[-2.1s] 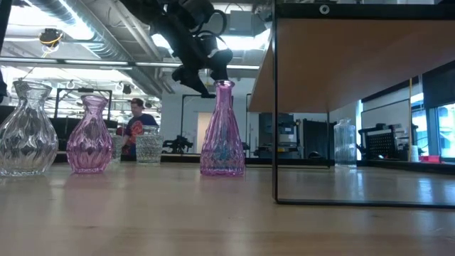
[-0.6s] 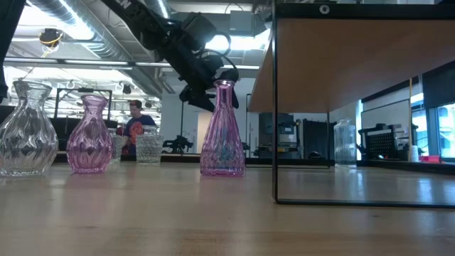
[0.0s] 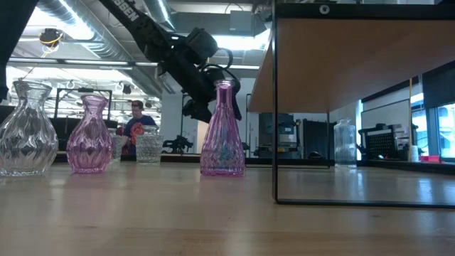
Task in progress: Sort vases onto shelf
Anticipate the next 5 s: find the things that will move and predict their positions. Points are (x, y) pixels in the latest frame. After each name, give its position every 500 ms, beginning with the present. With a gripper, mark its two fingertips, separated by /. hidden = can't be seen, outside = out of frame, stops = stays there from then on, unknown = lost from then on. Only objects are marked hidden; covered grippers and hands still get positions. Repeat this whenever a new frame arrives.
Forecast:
teal glass vase: (223, 137) (223, 137) (223, 137) (225, 135) (226, 132) (226, 128) (228, 109) (230, 76) (237, 51) (251, 63) (256, 72)
robot's left gripper: (220, 126)/(241, 119) (222, 127)/(242, 121) (223, 131)/(238, 127) (230, 128)/(240, 125) (228, 127)/(238, 124) (229, 126)/(238, 123) (228, 102)/(237, 98) (223, 67)/(231, 61) (236, 34)/(244, 26) (248, 49)/(258, 41) (253, 54)/(264, 46)

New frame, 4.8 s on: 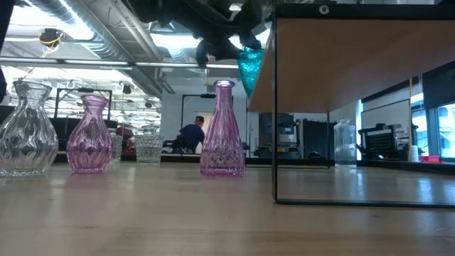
robot's left gripper: (251, 54)/(261, 47) (254, 55)/(266, 47) (254, 58)/(270, 45) (256, 51)/(272, 37) (256, 39)/(271, 23) (227, 44)/(240, 35) (227, 73)/(231, 70) (240, 73)/(242, 70) (241, 70)/(243, 67) (244, 67)/(246, 64) (239, 71)/(241, 68)

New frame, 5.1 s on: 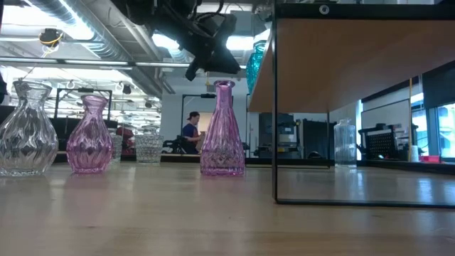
clear ribbed bottle vase: (346, 140) (346, 140) (346, 140) (346, 140) (346, 140) (347, 140) (348, 140) (349, 140) (350, 140) (353, 131) (358, 119)
robot's left gripper: (238, 72)/(241, 70) (197, 94)/(199, 92) (198, 94)/(200, 91) (198, 92)/(200, 90) (198, 93)/(200, 90) (199, 93)/(201, 90) (201, 91)/(204, 89) (203, 89)/(205, 87) (204, 87)/(206, 85) (204, 87)/(207, 84) (210, 82)/(212, 79)
robot's right gripper: outside outside/(360, 0) (343, 75)/(363, 78) (346, 95)/(362, 97) (338, 110)/(357, 111) (340, 122)/(359, 121) (342, 122)/(362, 121) (341, 121)/(358, 120) (347, 125)/(356, 124) (357, 117)/(367, 117) (360, 87)/(370, 89)

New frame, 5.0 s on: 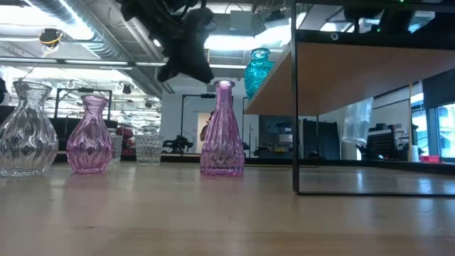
clear ribbed bottle vase: (358, 119) (360, 97) hidden hidden hidden hidden hidden hidden hidden hidden hidden
wooden shelf with black frame: (353, 88) (353, 88) (353, 88) (353, 88) (353, 88) (353, 88) (353, 88) (353, 88) (349, 88) (339, 88) (339, 88)
robot's right gripper: (360, 87)/(370, 89) (356, 66)/(365, 67) (338, 28)/(346, 31) (301, 29)/(309, 33) (300, 32)/(310, 37) (293, 15)/(310, 25) (361, 11)/(386, 22) (417, 58)/(453, 64) (419, 76)/outside (426, 78)/outside outside

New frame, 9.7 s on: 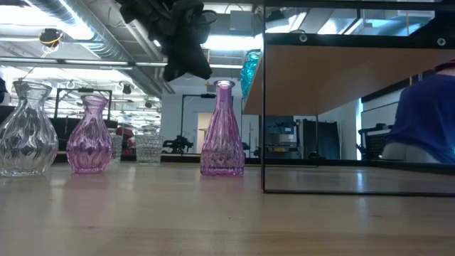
clear textured vase: hidden hidden (324, 11) (298, 5) (279, 2) (267, 3) (263, 5) (262, 6) (260, 9) (269, 3) hidden
robot's left gripper: (209, 77)/(210, 74) (210, 76)/(211, 73) (224, 13)/(223, 6) outside outside outside (290, 6)/outside (290, 6)/outside (282, 13)/outside outside (277, 2)/outside

